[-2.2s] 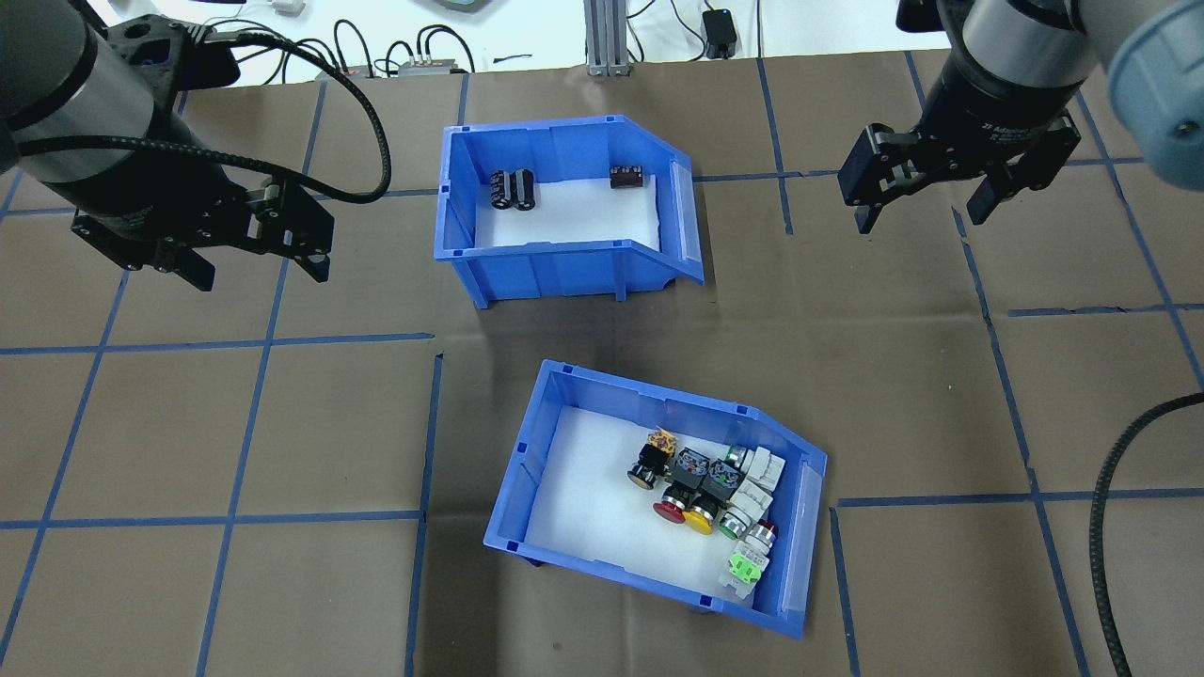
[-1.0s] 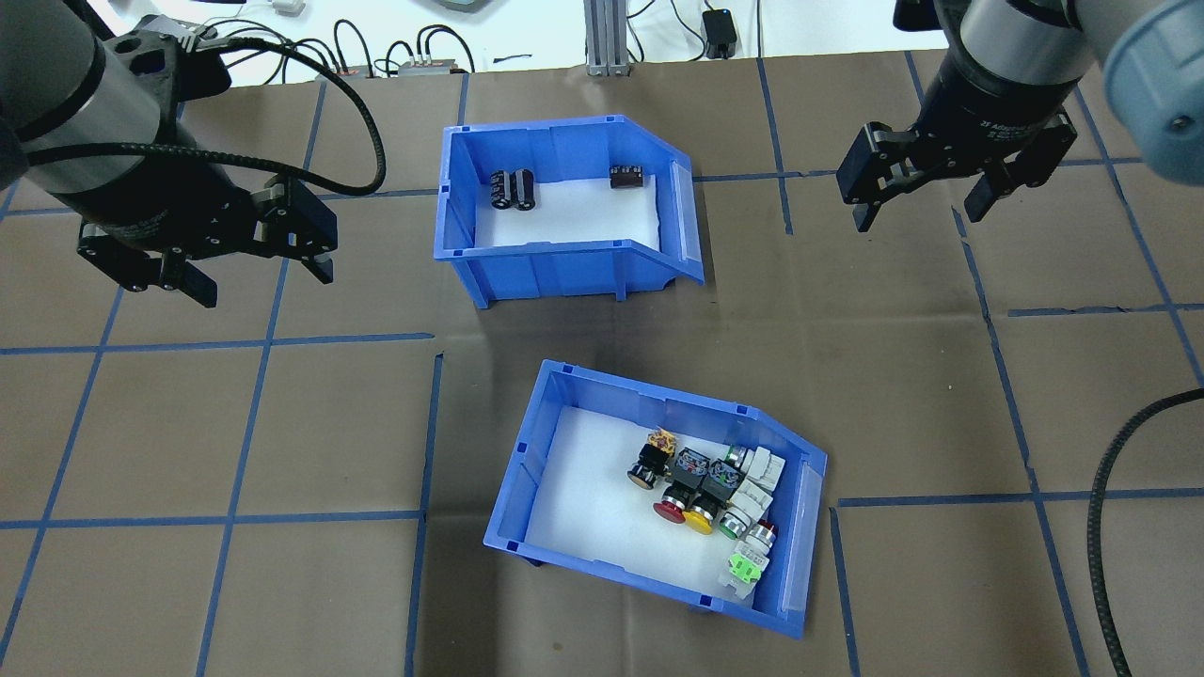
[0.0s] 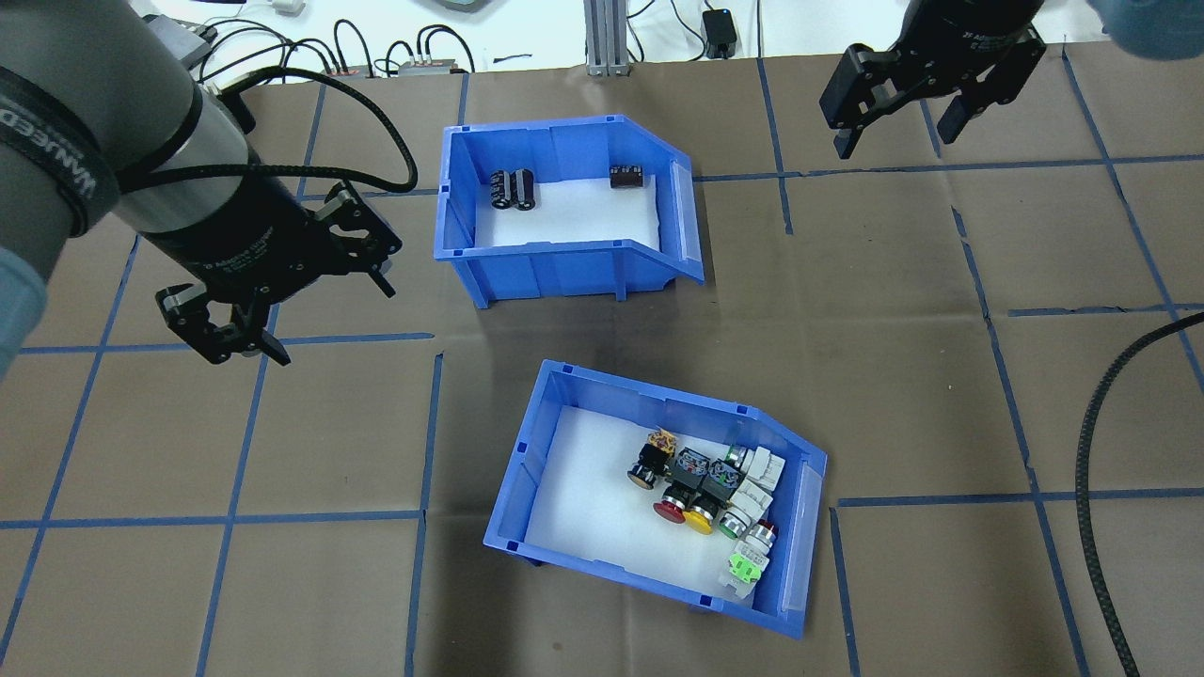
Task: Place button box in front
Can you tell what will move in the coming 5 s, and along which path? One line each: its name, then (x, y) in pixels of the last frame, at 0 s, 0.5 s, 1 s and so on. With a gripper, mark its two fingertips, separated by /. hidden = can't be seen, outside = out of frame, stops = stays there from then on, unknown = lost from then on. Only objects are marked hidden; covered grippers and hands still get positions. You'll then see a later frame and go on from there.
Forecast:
blue bin with push buttons: (657, 496) (657, 496) (657, 496) (657, 496) (657, 496) (657, 496) (657, 496) (657, 496) (648, 488) (609, 448) (528, 374)
blue bin with black capacitors: (568, 209) (568, 209) (568, 209) (568, 209) (568, 209) (568, 209) (569, 210) (570, 215) (595, 180) (689, 104) (832, 63)
robot's left gripper: (284, 352)/(381, 291) (373, 455)/(450, 370) (453, 574)/(505, 473) (517, 613)/(553, 516) (561, 641)/(591, 545) (585, 641)/(612, 549) (597, 630)/(619, 551) (613, 596)/(616, 583) (628, 579)/(628, 579) (582, 546)/(582, 546) (480, 466)/(480, 466)
robot's right gripper: (845, 153)/(941, 140) (823, 124)/(895, 86) (740, 109)/(777, 51) (601, 175)/(618, 114) (524, 249)/(530, 189) (518, 288)/(522, 229) (530, 293)/(531, 265) (541, 277)/(541, 276) (555, 235)/(555, 234) (651, 153)/(651, 152) (811, 96)/(811, 95)

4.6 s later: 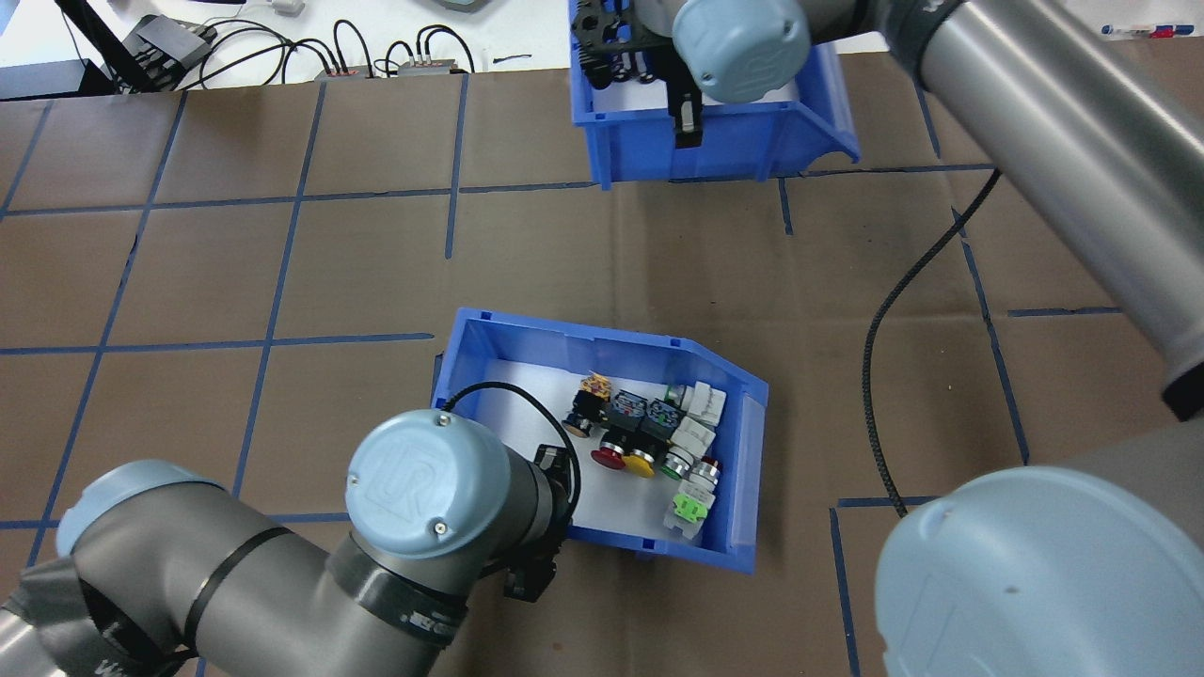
blue bin with push buttons: (600, 438) (506, 353) (519, 259) (584, 190) (630, 159) (636, 163) (630, 175) stops
blue bin with black capacitors: (711, 87) (869, 56) (989, 103) (1030, 183) (1027, 249) (1005, 299) (945, 341) (859, 364) (761, 381) (700, 400) (683, 419)
robot's left gripper: (561, 531)/(561, 531) (464, 444)/(464, 444) (474, 332)/(474, 332) (550, 252)/(550, 252) (610, 220)/(610, 218) (614, 240)/(616, 197) (611, 233)/(613, 180) (539, 198)/(557, 129) (394, 195)/(460, 136) (271, 245)/(375, 233) (270, 278)/(370, 286)
robot's right gripper: (684, 135)/(684, 134) (853, 91)/(853, 90) (1007, 142)/(1007, 140) (1040, 250)/(1039, 248) (1036, 325)/(1036, 323) (1020, 380)/(1020, 377) (948, 425)/(947, 423) (846, 453)/(845, 451) (734, 468)/(734, 465) (666, 489)/(665, 486) (652, 532)/(650, 472)

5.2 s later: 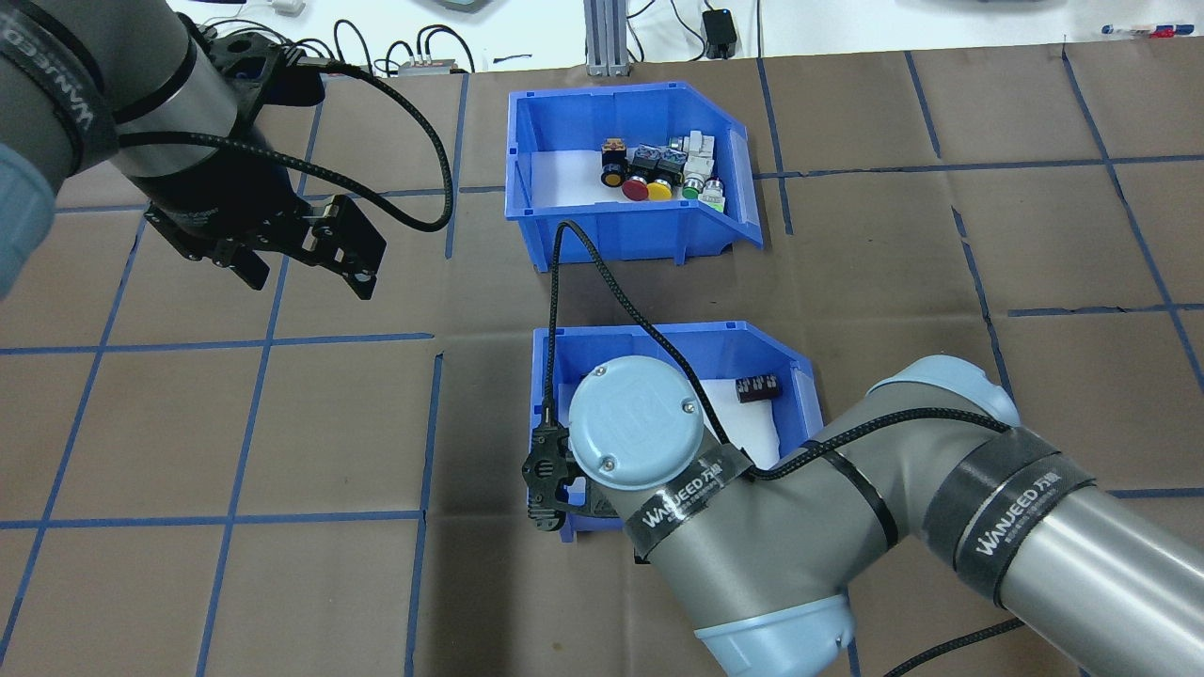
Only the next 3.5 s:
robot's left gripper: (267, 280)/(366, 290) (255, 276)/(355, 286) (242, 275)/(344, 286) stops
robot's right gripper: (650, 547)/(649, 459) (650, 532)/(652, 443) (709, 488)/(721, 395) (815, 362)/(863, 285) (845, 239)/(932, 203) (839, 217)/(935, 213) (840, 221)/(939, 222) (844, 222)/(942, 223)

